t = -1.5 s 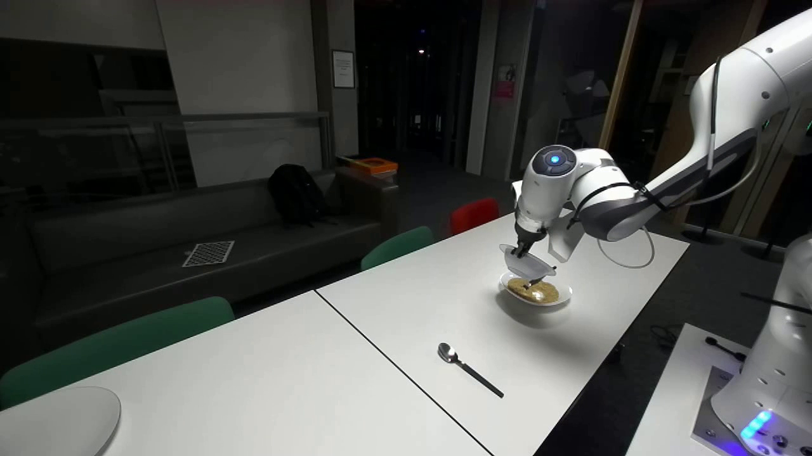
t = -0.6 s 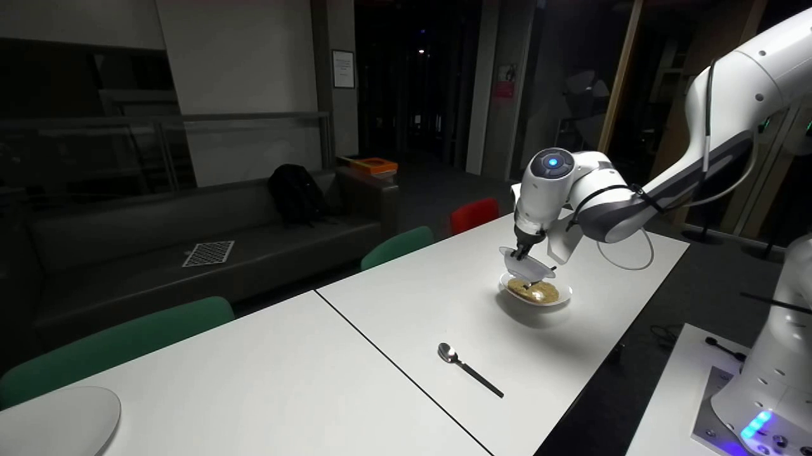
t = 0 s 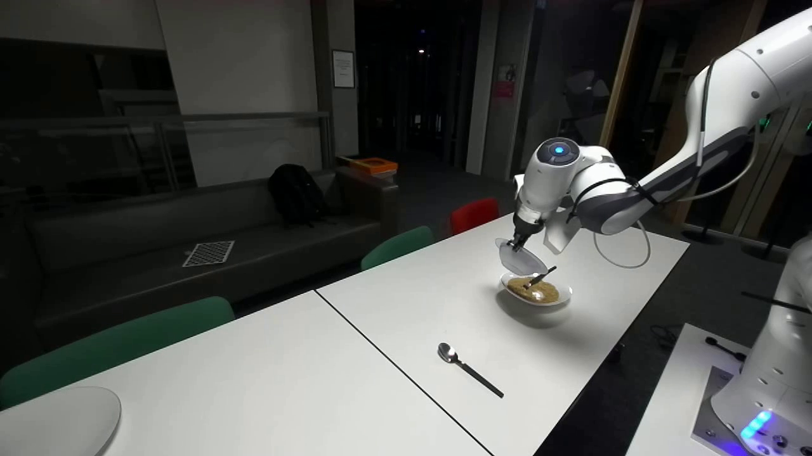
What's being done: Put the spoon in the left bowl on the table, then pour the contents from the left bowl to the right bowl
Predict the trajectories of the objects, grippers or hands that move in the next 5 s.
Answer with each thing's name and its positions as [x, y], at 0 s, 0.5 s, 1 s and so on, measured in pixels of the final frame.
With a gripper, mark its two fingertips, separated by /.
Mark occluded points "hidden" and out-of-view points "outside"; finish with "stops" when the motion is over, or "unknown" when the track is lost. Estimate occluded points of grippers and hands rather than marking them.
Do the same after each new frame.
white bowl with green rim: [521, 258] [521, 256] [521, 254] [521, 251] [521, 250] [521, 248] [523, 245] [525, 243] stops
gripper: [516, 247]/[514, 249] [516, 242]/[513, 244] [517, 240]/[515, 242] [520, 237]/[518, 239] [521, 235]/[518, 237] [520, 234]/[518, 236] [521, 233]/[518, 234] [523, 228]/[521, 229] [527, 225]/[525, 226] stops

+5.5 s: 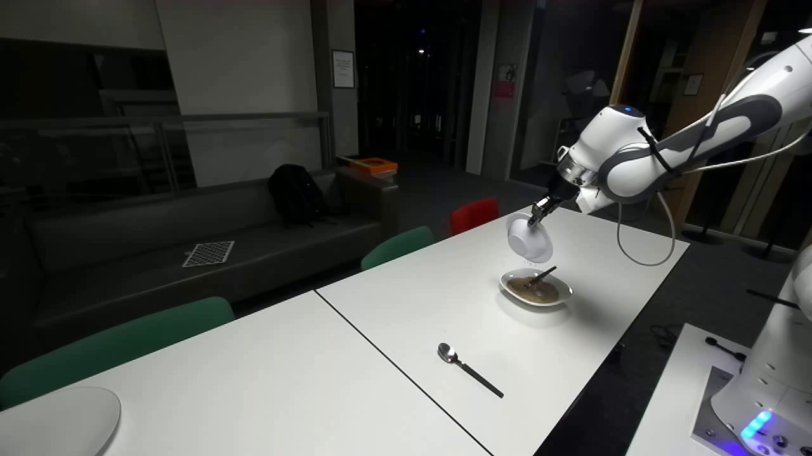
white bowl with green rim: [529, 238] [530, 237] [532, 235] [534, 234] [535, 233] [535, 234] [536, 234] [540, 230] stops
gripper: [532, 223]/[529, 224] [534, 221]/[531, 222] [536, 219]/[533, 220] [537, 218]/[535, 218] [539, 217]/[537, 218] [539, 219]/[537, 219] [539, 219]/[537, 220] [544, 213]/[542, 213] stops

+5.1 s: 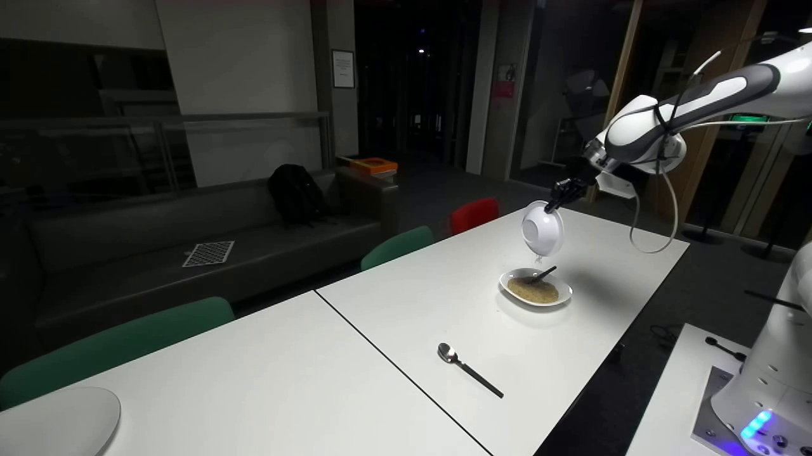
white bowl with green rim: [543, 228] [545, 226] [547, 222] [548, 218] [549, 214] [553, 210] [553, 208] [551, 203] [547, 209] [545, 218] [541, 229]
gripper: [549, 212]/[546, 211] [551, 209]/[549, 208] [553, 206]/[551, 205] [556, 200]/[554, 199] [558, 197]/[556, 195] [563, 193]/[561, 191] [565, 190]/[563, 188] [563, 186]/[561, 184] [556, 187]/[555, 187] [552, 205]/[550, 206] [548, 218]/[547, 220]

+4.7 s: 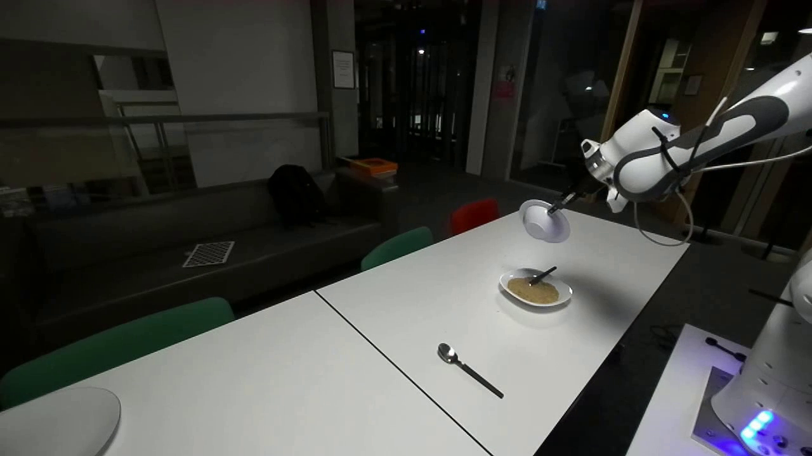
white bowl with green rim: [544, 222] [539, 235] [528, 248] [517, 261] [514, 270] [511, 278] [507, 286] [499, 294] stops
gripper: [550, 210]/[549, 212] [545, 225]/[544, 228] [533, 237]/[533, 241] [524, 251]/[525, 254] [521, 261]/[521, 264] [521, 260]/[522, 264] [517, 280]/[518, 284] [510, 293]/[511, 297] [506, 289]/[508, 293] stops

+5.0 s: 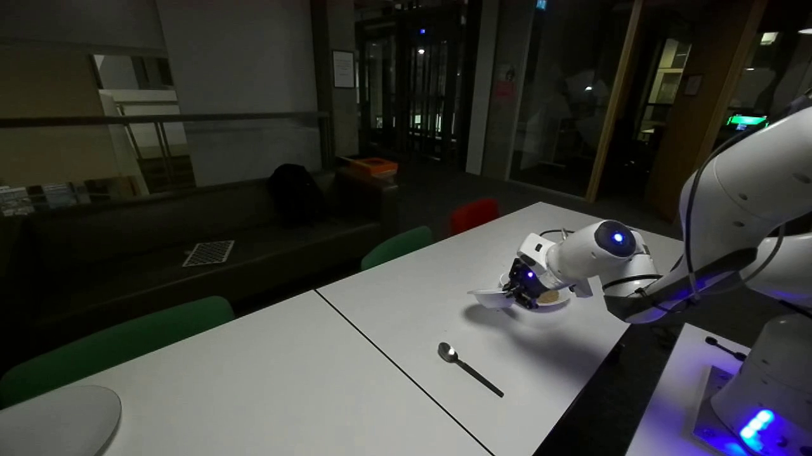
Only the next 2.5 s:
white bowl with green rim: [496, 298] [496, 306] [496, 313] stops
gripper: [503, 291]/[504, 295] [504, 299]/[505, 303] [506, 304]/[508, 308] [505, 295]/[511, 316] [506, 280]/[512, 312] [508, 242]/[504, 269]

